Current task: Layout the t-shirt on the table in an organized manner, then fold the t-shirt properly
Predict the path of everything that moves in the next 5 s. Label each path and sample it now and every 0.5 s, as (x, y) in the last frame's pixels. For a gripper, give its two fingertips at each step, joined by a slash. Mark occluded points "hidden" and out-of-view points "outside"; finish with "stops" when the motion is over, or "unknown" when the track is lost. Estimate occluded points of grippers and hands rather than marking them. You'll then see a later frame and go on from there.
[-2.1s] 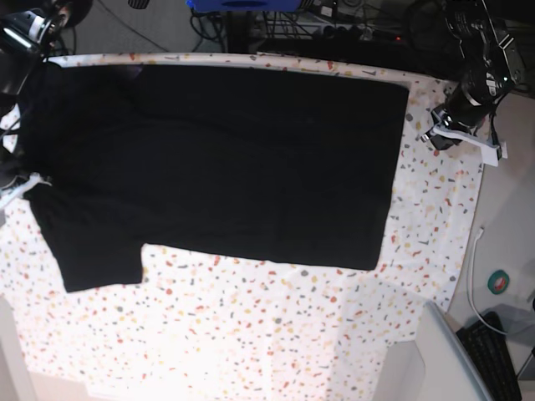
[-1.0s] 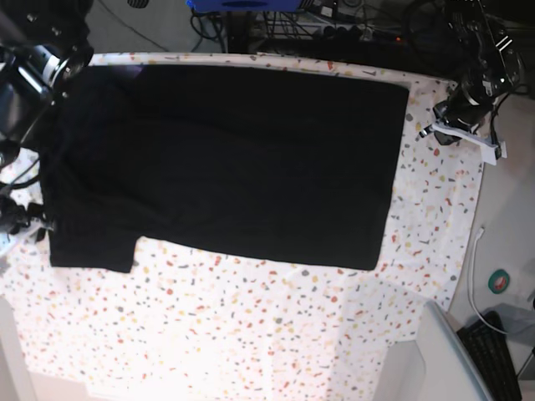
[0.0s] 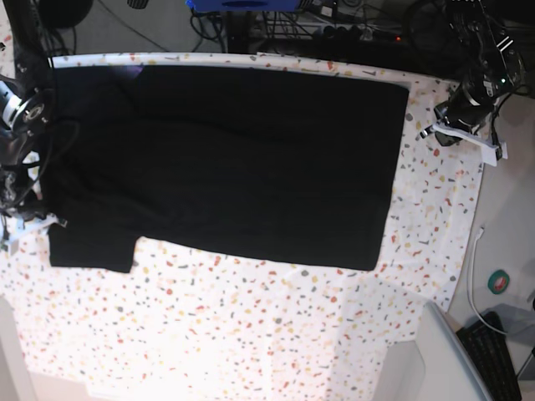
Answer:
black t-shirt: (216, 163) (216, 163) (216, 163) (216, 164) (216, 164) (216, 164) (215, 164) (213, 163) (211, 162) (211, 150) (212, 139)
robot's left gripper: (443, 143)/(443, 143) (443, 142)/(443, 142) (443, 143)/(443, 143) (443, 143)/(443, 143) (443, 143)/(443, 143) (443, 143)/(443, 143) (443, 154)/(443, 154) (425, 222)/(391, 241) (383, 220)/(375, 223) (404, 176)/(404, 176) (414, 150)/(412, 151)
robot's right gripper: (48, 228)/(32, 219) (48, 225)/(38, 219) (60, 231)/(44, 223) (50, 235)/(34, 225) (46, 237)/(30, 227) (67, 233)/(50, 225) (57, 231)/(56, 231) (57, 221)/(56, 221) (48, 220)/(47, 220) (52, 215)/(51, 215) (53, 211)/(52, 211)

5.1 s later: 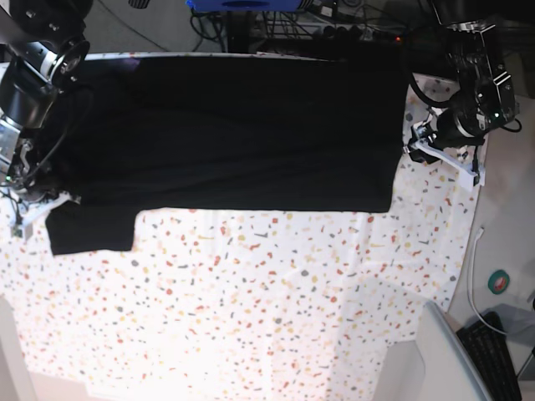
black t-shirt: (212, 136) (213, 140) (213, 140) (213, 141) (215, 142) (215, 147) (214, 157) stops
robot's left gripper: (426, 151)/(412, 157) (438, 213)/(414, 223) (408, 236)/(383, 244) (395, 233)/(371, 240) (380, 234)/(379, 235) (381, 258)/(381, 258) (397, 279)/(397, 279) (411, 242)/(377, 254) (397, 245)/(364, 254) (375, 249)/(374, 249) (373, 267)/(373, 268)
robot's right gripper: (53, 211)/(51, 211) (52, 211)/(50, 211) (51, 212)/(50, 212) (51, 212)/(50, 212) (53, 213)/(52, 213) (67, 249)/(66, 249) (59, 272)/(58, 272) (60, 261)/(58, 261) (61, 252)/(60, 252) (60, 252)/(59, 252) (59, 256)/(58, 256)

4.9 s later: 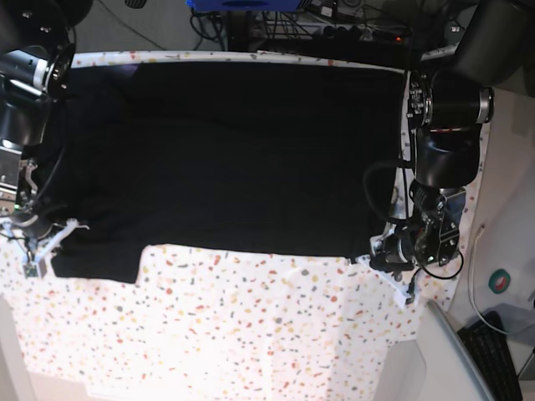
black t-shirt: (212, 160) (212, 162) (212, 164) (211, 158) (209, 147) (206, 130) (207, 126) (208, 124) stops
robot's left gripper: (372, 261)/(371, 261) (377, 264)/(376, 264) (383, 249)/(382, 249) (398, 245)/(397, 245) (393, 210)/(392, 210) (392, 175)/(391, 175) (400, 170)/(399, 170) (400, 167)/(399, 167) (399, 151)/(398, 151) (430, 163)/(408, 164) (375, 136)/(374, 136)
robot's right gripper: (59, 254)/(58, 254) (56, 272)/(55, 272) (57, 264)/(55, 264) (49, 255)/(48, 255) (39, 236)/(38, 236) (25, 187)/(24, 187) (27, 163)/(26, 163) (30, 148)/(29, 148) (31, 140)/(29, 140) (14, 145)/outside (40, 145)/(39, 145)

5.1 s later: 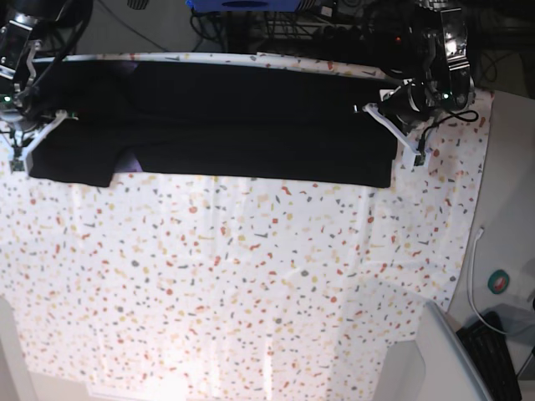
black t-shirt: (210, 122) (208, 155) (206, 156) (206, 156) (206, 156) (205, 155) (204, 155) (203, 155) (202, 155) (201, 154) (200, 164)
robot's left gripper: (377, 127)/(377, 127) (375, 161)/(375, 161) (394, 180)/(394, 180) (449, 168)/(449, 168) (453, 160)/(453, 160) (453, 159)/(453, 159) (452, 153)/(452, 153) (452, 153)/(452, 153) (449, 154)/(449, 154) (373, 171)/(372, 171) (360, 181)/(360, 181)
robot's right gripper: (41, 141)/(41, 141) (47, 171)/(47, 171) (27, 185)/(27, 185) (39, 229)/(14, 223) (44, 218)/(20, 212) (28, 210)/(27, 210) (26, 191)/(25, 191) (31, 160)/(30, 160) (36, 164)/(18, 161) (42, 155)/(42, 155) (53, 160)/(53, 160)

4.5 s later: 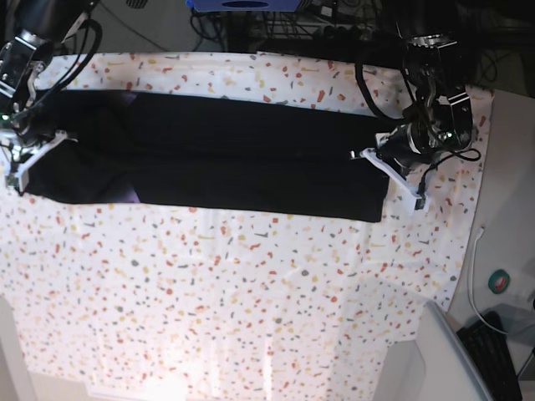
black t-shirt: (201, 154) (200, 164) (199, 174) (199, 174) (199, 174) (200, 174) (225, 175) (208, 172) (178, 168) stops
robot's left gripper: (373, 171)/(372, 171) (360, 181)/(360, 181) (372, 197)/(372, 197) (430, 225)/(398, 229) (409, 208)/(366, 212) (387, 206)/(373, 208) (413, 205)/(410, 205) (352, 206)/(348, 205) (247, 186)/(243, 185) (221, 183)/(217, 182) (217, 185)/(213, 183)
robot's right gripper: (42, 155)/(42, 155) (53, 160)/(53, 160) (48, 160)/(48, 160) (22, 184)/(22, 184) (21, 185)/(21, 185) (22, 181)/(22, 181) (23, 174)/(23, 174) stops

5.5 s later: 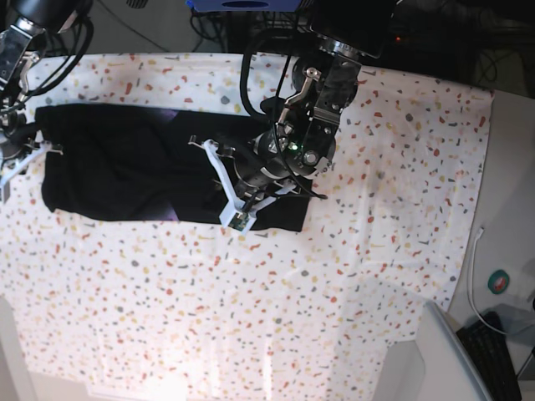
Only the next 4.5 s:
robot's left gripper: (217, 184)/(214, 183) (218, 183)/(214, 181) (219, 179)/(215, 177) (220, 179)/(214, 176) (190, 168)/(167, 151) (311, 189)/(311, 189) (386, 178)/(386, 178) (374, 166)/(374, 166) (322, 183)/(322, 183) (290, 181)/(290, 181)
robot's right gripper: (20, 175)/(20, 175) (20, 175)/(20, 175) (20, 175)/(20, 175) (20, 175)/(20, 175) (21, 175)/(21, 175) (30, 194)/(29, 194) (47, 174)/(22, 158) (54, 176)/(35, 156) (72, 177)/(54, 157) (86, 175)/(68, 160)

